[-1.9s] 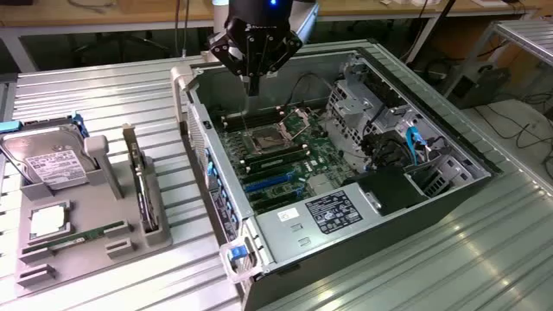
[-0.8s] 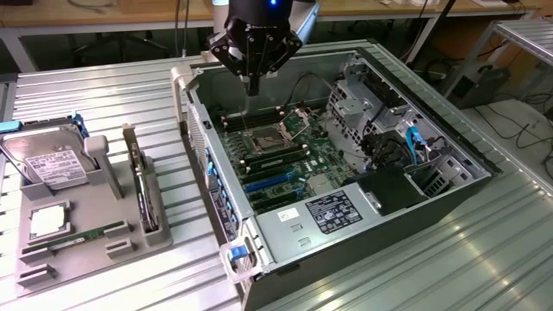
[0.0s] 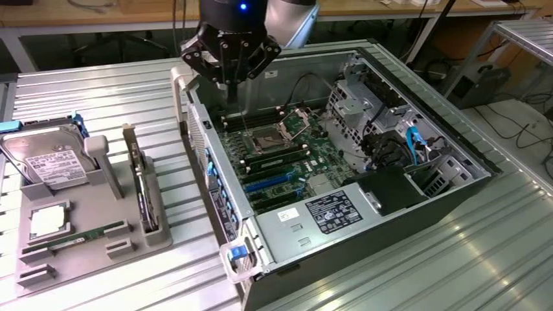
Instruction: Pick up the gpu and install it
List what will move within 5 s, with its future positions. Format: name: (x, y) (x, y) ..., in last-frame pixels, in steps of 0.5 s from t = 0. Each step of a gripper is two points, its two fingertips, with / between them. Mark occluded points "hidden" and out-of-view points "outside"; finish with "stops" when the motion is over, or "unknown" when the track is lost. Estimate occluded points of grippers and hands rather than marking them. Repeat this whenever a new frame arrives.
gripper: (233, 100)/(233, 100) (215, 107)/(215, 107) (193, 113)/(192, 113) (173, 118)/(172, 118) (154, 124)/(154, 124) (136, 131)/(135, 131) (133, 133)/(133, 133) (133, 133)/(133, 133) (134, 133)/(133, 133) (140, 132)/(126, 134) (139, 139)/(123, 141)

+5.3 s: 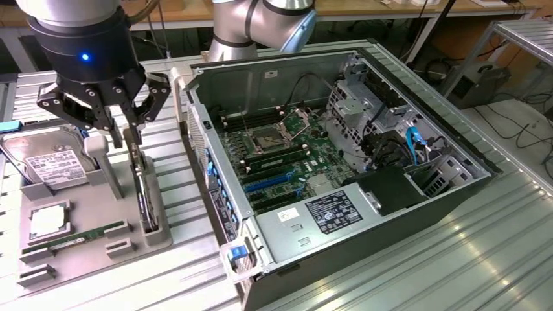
gripper: (139, 142)/(122, 145) (139, 148)/(122, 151) (142, 152)/(121, 156) (143, 157)/(122, 160) (143, 161)/(123, 164) (145, 165)/(125, 169) (146, 169)/(126, 173) (147, 173)/(128, 177) (148, 178)/(129, 181) (148, 182)/(130, 186) (149, 186)/(131, 190)

